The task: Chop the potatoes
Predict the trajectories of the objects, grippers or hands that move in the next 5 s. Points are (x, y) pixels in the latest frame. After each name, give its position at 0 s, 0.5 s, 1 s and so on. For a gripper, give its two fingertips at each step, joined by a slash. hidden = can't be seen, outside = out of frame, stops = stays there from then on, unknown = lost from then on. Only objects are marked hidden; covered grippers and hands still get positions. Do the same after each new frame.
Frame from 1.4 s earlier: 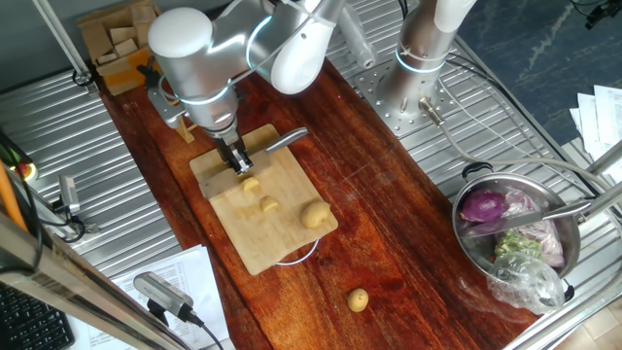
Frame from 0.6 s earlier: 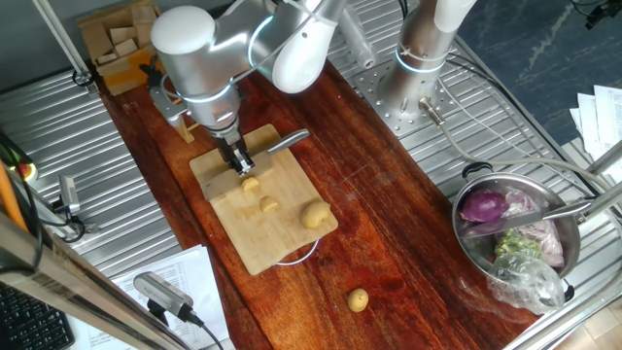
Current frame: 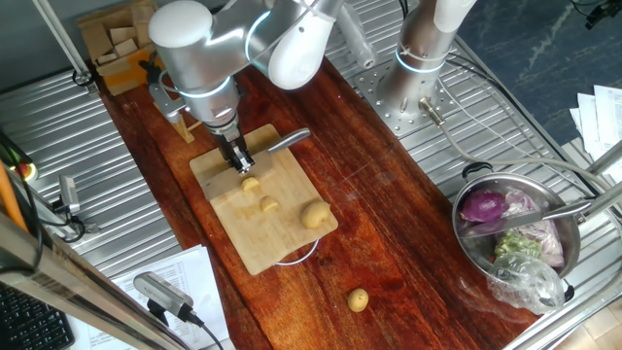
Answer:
steel cleaver: (250, 168) (250, 167) (250, 166) (250, 165) (249, 165) (248, 166) (250, 173) (254, 179) (257, 181) (264, 185) (269, 187)
gripper: (242, 173)/(242, 173) (243, 171)/(243, 170) (243, 169)/(242, 169) (243, 169)/(243, 168) (244, 169)/(244, 169) (241, 171)/(241, 171) (243, 177)/(243, 177) (249, 186)/(248, 186) (250, 187)/(249, 187) (258, 190)/(258, 189) (262, 190)/(262, 189)

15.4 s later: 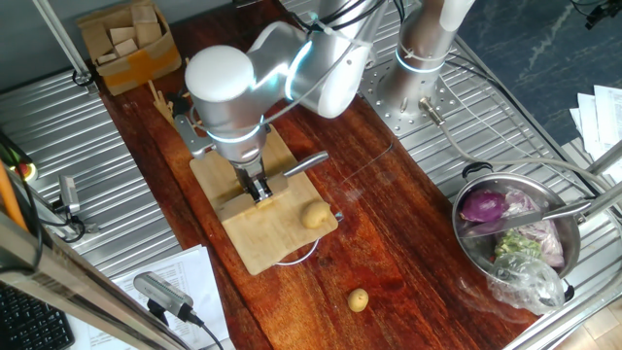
steel cleaver: (267, 189) (267, 188) (266, 186) (266, 186) (266, 184) (265, 183) (263, 185) (261, 183) (259, 180) (259, 178) (258, 175)
gripper: (257, 196)/(256, 195) (255, 195)/(255, 194) (255, 194)/(255, 194) (256, 193)/(256, 193) (254, 191)/(254, 191) (254, 192)/(254, 192) (254, 194)/(253, 194) (252, 192)/(252, 192) (252, 188)/(251, 188) (252, 187)/(251, 186) (249, 179)/(248, 179)

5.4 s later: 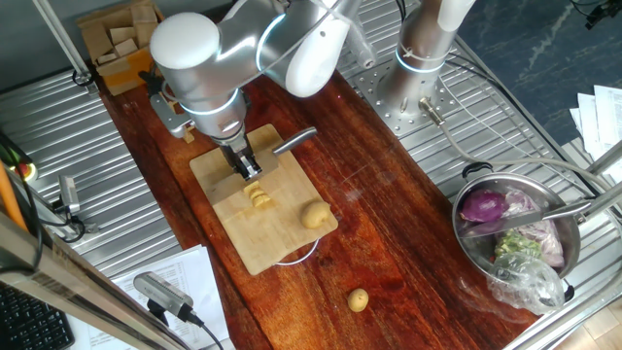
steel cleaver: (257, 170) (257, 170) (258, 171) (261, 176) (264, 182) (269, 192) (270, 196) stops
gripper: (248, 176)/(247, 176) (248, 176)/(248, 176) (248, 176)/(248, 176) (255, 186)/(255, 186) (255, 188)/(255, 188) (261, 199)/(261, 198) (262, 200)/(262, 200) (263, 201)/(263, 200) (264, 201)/(264, 201) (264, 202)/(264, 201) (265, 202)/(261, 196)

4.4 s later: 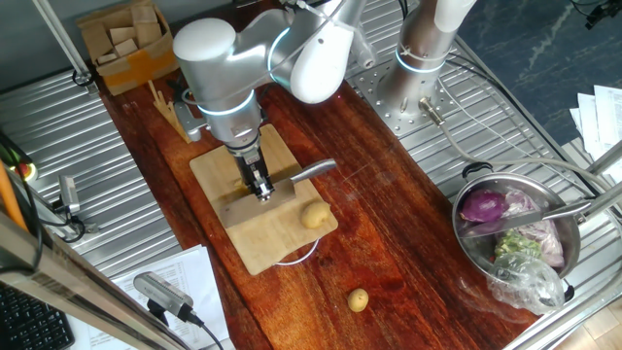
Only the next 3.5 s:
gripper: (264, 201)/(264, 201) (265, 202)/(262, 197) (263, 200)/(259, 195) (262, 197)/(258, 192) (262, 197)/(258, 192) (262, 196)/(258, 191) (259, 190)/(255, 185) (258, 186)/(253, 181)

